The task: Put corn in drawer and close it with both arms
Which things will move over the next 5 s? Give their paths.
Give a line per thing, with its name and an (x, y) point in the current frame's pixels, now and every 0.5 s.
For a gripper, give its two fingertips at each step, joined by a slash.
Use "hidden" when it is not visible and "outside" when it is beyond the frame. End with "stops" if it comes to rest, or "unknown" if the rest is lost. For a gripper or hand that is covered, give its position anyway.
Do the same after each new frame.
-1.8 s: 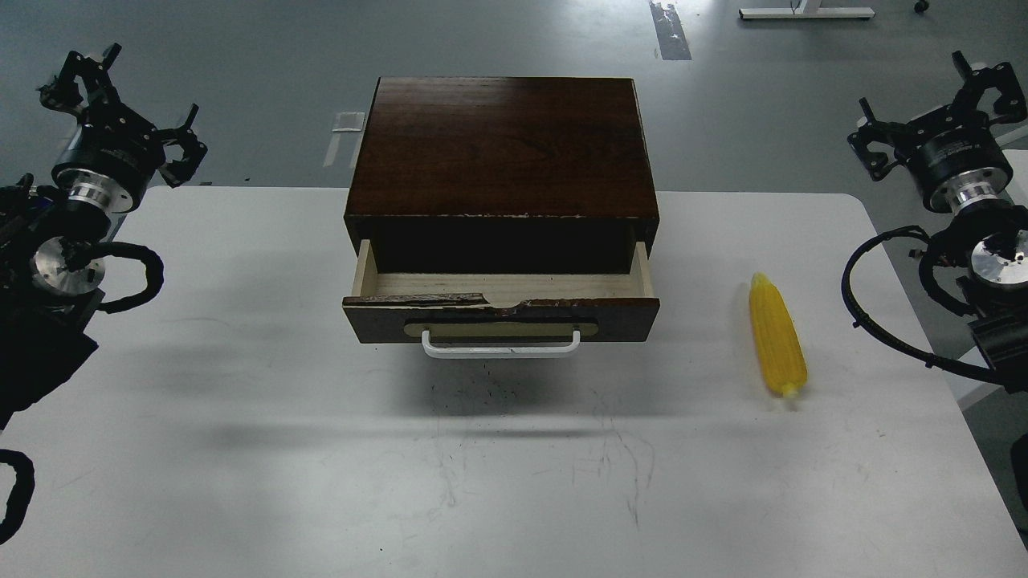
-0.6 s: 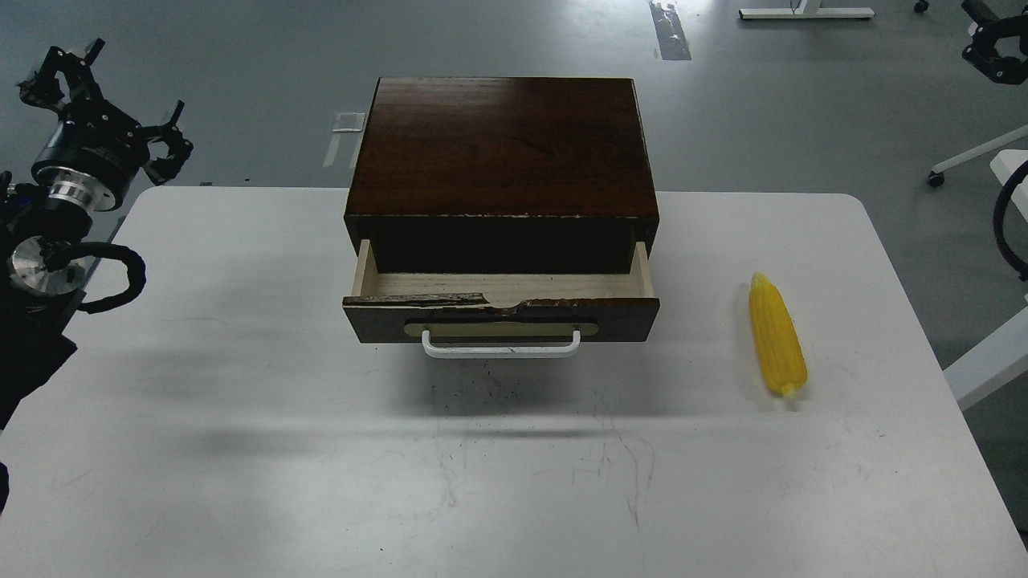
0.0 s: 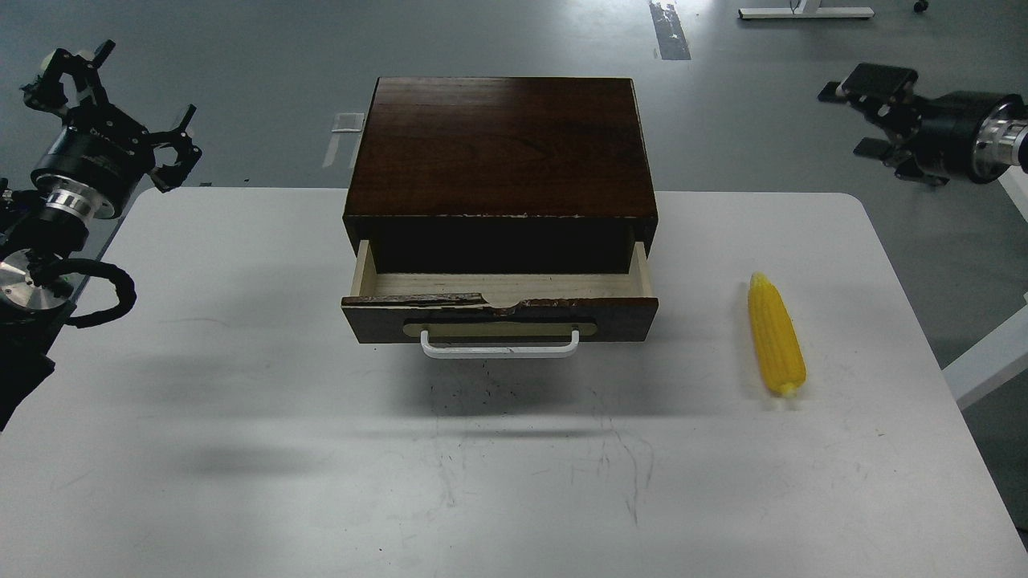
yellow corn cob: (777, 337) (777, 337) (777, 337) (784, 258) (700, 104) (568, 117) (523, 200) (520, 246) (514, 270) (512, 265) (512, 260)
robot's left gripper: (98, 44)/(177, 101) (93, 51)/(172, 106) (91, 66)/(168, 120) (76, 73)/(153, 127) (75, 72)/(150, 129) (49, 66)/(128, 123) (33, 62)/(114, 120) (19, 61)/(101, 119) (16, 62)/(99, 121) outside/(80, 117) outside/(114, 58)
robot's right gripper: (815, 110)/(851, 157) (776, 266)/(827, 278) (757, 307)/(794, 314) (759, 287)/(770, 289) (735, 36)/(743, 37) (533, 81)/(540, 73) (514, 216)/(517, 204) (495, 268)/(500, 240) (499, 287)/(508, 233) (457, 177)/(493, 104) outside

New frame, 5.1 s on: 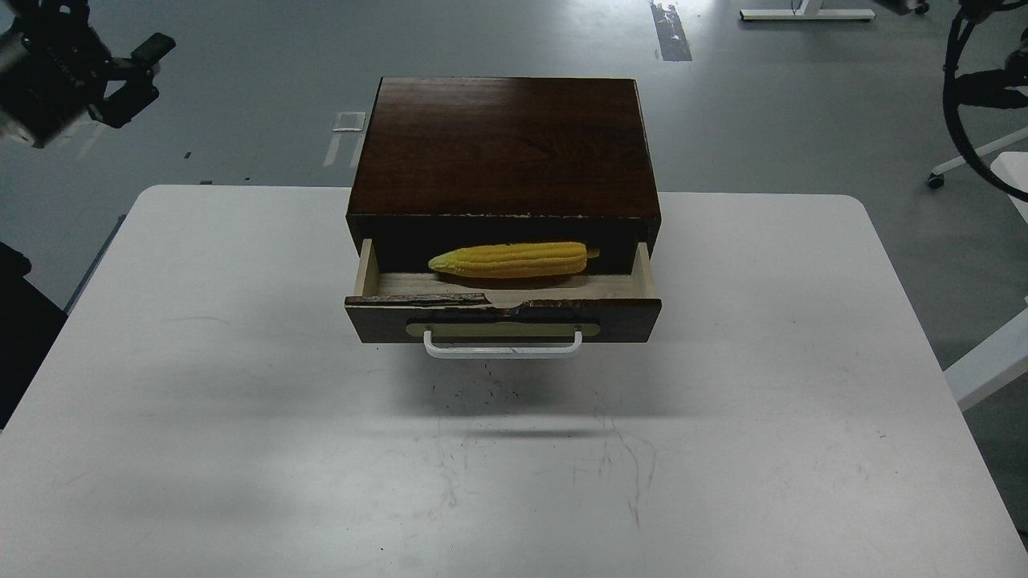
yellow corn cob: (512, 260) (512, 260) (512, 260) (512, 260) (512, 260) (512, 257) (512, 250) (512, 243) (511, 234) hidden hidden
wooden drawer with white handle: (501, 289) (501, 289) (501, 289) (501, 289) (501, 289) (501, 287) (501, 280) (501, 274) (501, 261) (501, 253) (501, 246)
robot's left gripper: outside/(146, 29) (384, 63)/(382, 67) (522, 231)/(522, 231) (540, 374)/(540, 374) (494, 400)/(494, 400) (482, 372)/(482, 372) (475, 348)/(475, 348) (469, 332)/(469, 332) (458, 312)/(458, 312) (456, 308)/(456, 308) (456, 299)/(456, 299)
robot's right gripper: outside outside outside/(963, 11) (980, 45)/(894, 98) (938, 84)/(857, 127) (942, 90)/(861, 133) (947, 93)/(867, 137) stops

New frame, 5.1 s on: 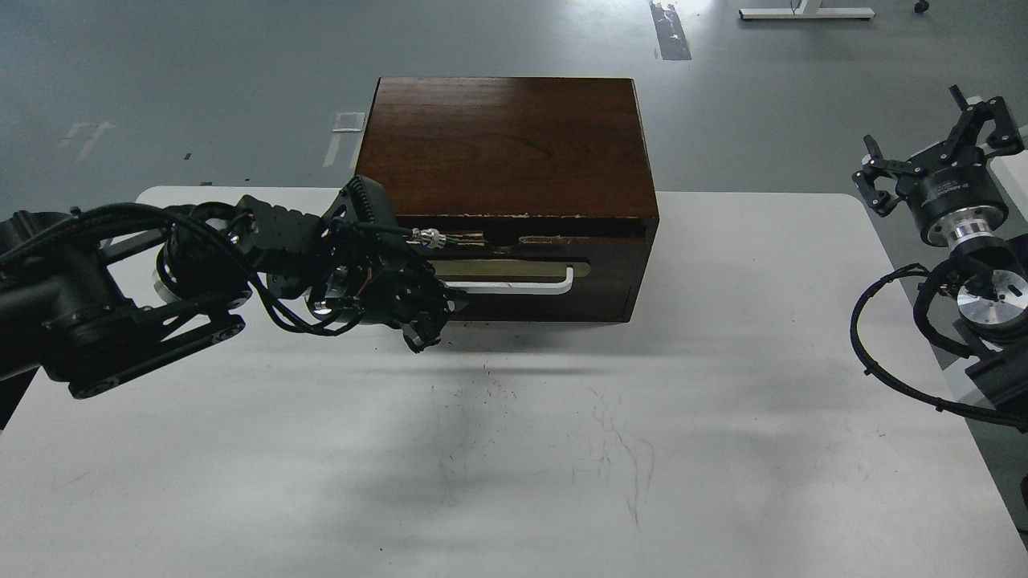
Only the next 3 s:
robot's left gripper: (452, 294)/(452, 294) (444, 279)/(444, 279) (448, 282)/(448, 282) (468, 246)/(468, 246) outside outside/(111, 29) (70, 73)/(153, 119)
robot's right gripper: (954, 93)/(874, 137) (954, 94)/(874, 138) (958, 95)/(877, 139) (979, 93)/(896, 137) (995, 55)/(907, 102) (993, 48)/(903, 95) (1019, 66)/(927, 110)

